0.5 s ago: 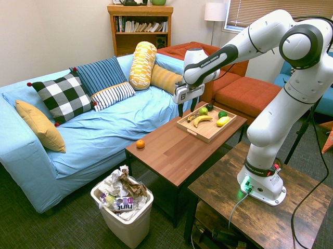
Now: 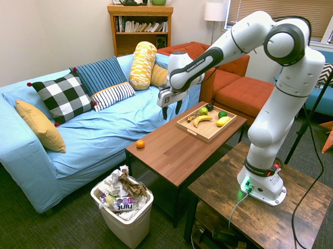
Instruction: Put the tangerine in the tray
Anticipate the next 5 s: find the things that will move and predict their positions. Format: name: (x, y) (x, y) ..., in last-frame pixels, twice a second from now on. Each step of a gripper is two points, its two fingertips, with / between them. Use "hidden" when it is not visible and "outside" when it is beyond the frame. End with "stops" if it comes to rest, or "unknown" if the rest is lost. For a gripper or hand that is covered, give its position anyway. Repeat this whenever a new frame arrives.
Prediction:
orange tangerine: (140, 144) (140, 144) (140, 144) (140, 144) (140, 144) (141, 141) (148, 127) (180, 111) (204, 119) (203, 122) (203, 126)
robot gripper: (165, 119)/(176, 114) (152, 128)/(164, 123) (139, 137)/(151, 132) (135, 144)/(146, 138) (137, 147)/(147, 142) (137, 143)/(145, 139) (145, 129)/(152, 126) (176, 113)/(183, 110) (201, 120)/(208, 117) (199, 122)/(208, 120) (198, 125)/(208, 123)

